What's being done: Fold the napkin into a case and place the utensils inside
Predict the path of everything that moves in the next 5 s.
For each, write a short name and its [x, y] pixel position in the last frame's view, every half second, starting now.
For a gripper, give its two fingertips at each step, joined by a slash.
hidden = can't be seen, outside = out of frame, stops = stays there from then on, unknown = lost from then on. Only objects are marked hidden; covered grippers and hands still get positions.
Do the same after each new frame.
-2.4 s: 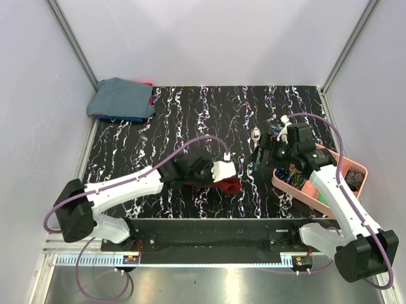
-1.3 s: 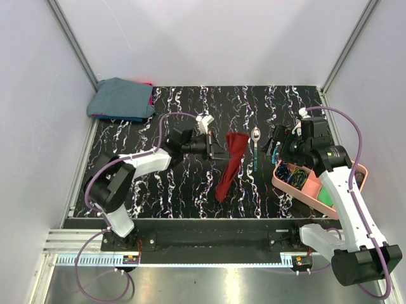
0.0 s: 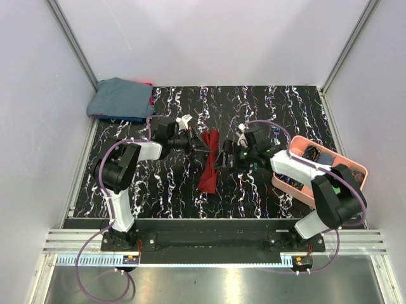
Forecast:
red cloth napkin: [209, 161] [213, 160] [218, 159] [225, 160] [221, 165] [208, 167] [205, 167] [204, 168] stops
robot's left gripper: [211, 150]/[211, 150] [211, 150]/[211, 150] [213, 149]/[213, 149] [222, 147]/[225, 144] [164, 141]/[175, 131] [127, 150]/[140, 138] [156, 148]/[163, 143] [197, 147]/[198, 145] [200, 143]/[202, 141] [195, 132]/[200, 128] [201, 146]/[204, 144]
robot's right gripper: [214, 167]/[229, 171] [205, 175]/[219, 178] [215, 173]/[216, 173] [232, 170]/[233, 170] [227, 171]/[228, 171] [197, 184]/[208, 177] [205, 170]/[221, 167] [204, 179]/[205, 179] [202, 191]/[202, 191] [208, 168]/[221, 169] [230, 158]/[248, 162]

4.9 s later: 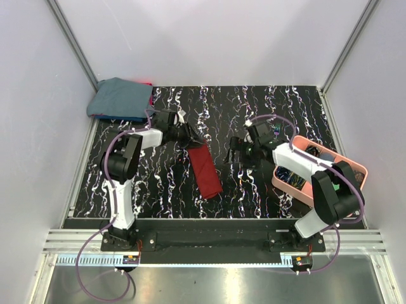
spoon with teal handle: [256, 149] [256, 149] [248, 150] [228, 154] [218, 158] [215, 163] [212, 164] [209, 162] [200, 157] [191, 153] [184, 150]
robot's left gripper: [201, 145]/[204, 143] [189, 151]/[194, 147] [192, 139]/[198, 135] [195, 139]/[202, 135] [195, 141]/[202, 137] [191, 141]/[197, 137] [196, 144]/[201, 141] [194, 146]/[194, 146] [169, 132]/[169, 132] [167, 130]/[167, 130] [173, 130]/[173, 130]
robot's right gripper: [225, 163]/[242, 166] [252, 142]/[265, 144] [256, 151]/[258, 151] [234, 155]/[234, 155] [219, 159]/[219, 159] [217, 164]/[217, 164] [215, 167]/[215, 167] [211, 163]/[213, 161] [222, 183]/[222, 183] [224, 196]/[224, 196] [220, 196]/[220, 196]

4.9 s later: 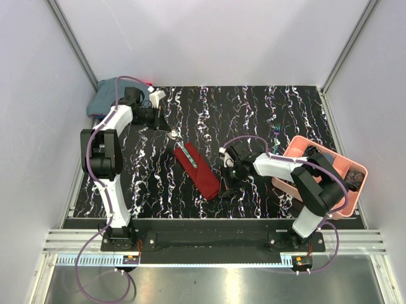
spoon with teal handle: [183, 149] [192, 157] [195, 164] [198, 166] [195, 163] [192, 161] stops
iridescent fork: [275, 144] [275, 144] [275, 144] [275, 144] [275, 144] [275, 144] [275, 144] [270, 144] [244, 147] [232, 152] [221, 158]
robot's left gripper: [171, 130]/[171, 130] [179, 136]/[179, 136] [183, 148]/[183, 148] [188, 149]/[189, 149] [180, 140]/[192, 139] [181, 115]/[198, 118] [182, 126]/[198, 128] [184, 127]/[199, 128] [191, 135]/[204, 133] [195, 139]/[205, 137] [205, 144]/[210, 143]
robot's right gripper: [220, 196]/[220, 196] [219, 197]/[219, 197] [217, 196]/[217, 196] [217, 196]/[217, 196] [225, 184]/[239, 185] [261, 123]/[278, 129] [273, 131]/[281, 133] [273, 139]/[275, 140] [246, 143]/[246, 143] [222, 153]/[222, 153] [217, 159]/[217, 159]

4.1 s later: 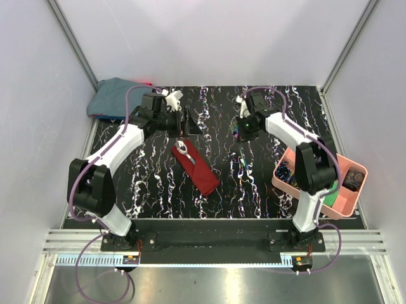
iridescent fork: [240, 147] [230, 153] [220, 159] [203, 161] [175, 157] [176, 154] [180, 155] [186, 161] [191, 167] [192, 171] [190, 171]
robot's left gripper: [190, 135]/[202, 133] [197, 140]/[207, 138] [207, 145]/[210, 144] [178, 135]/[178, 135] [162, 139]/[162, 139] [163, 135]/[163, 135] [170, 137]/[170, 137] [176, 143]/[176, 143] [181, 153]/[181, 153] [184, 158]/[187, 157] [169, 146]/[178, 144]
robot's right gripper: [239, 142]/[239, 142] [222, 154]/[222, 154] [217, 158]/[217, 158] [220, 169]/[225, 167] [226, 192]/[226, 192] [221, 194]/[221, 194] [217, 192]/[217, 192] stops

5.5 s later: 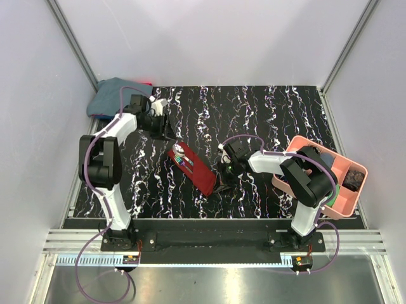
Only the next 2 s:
robot's left gripper: [170, 139]/[176, 139] [173, 143]/[177, 143] [175, 144]/[176, 144] [180, 148]/[180, 148] [173, 138]/[184, 138]

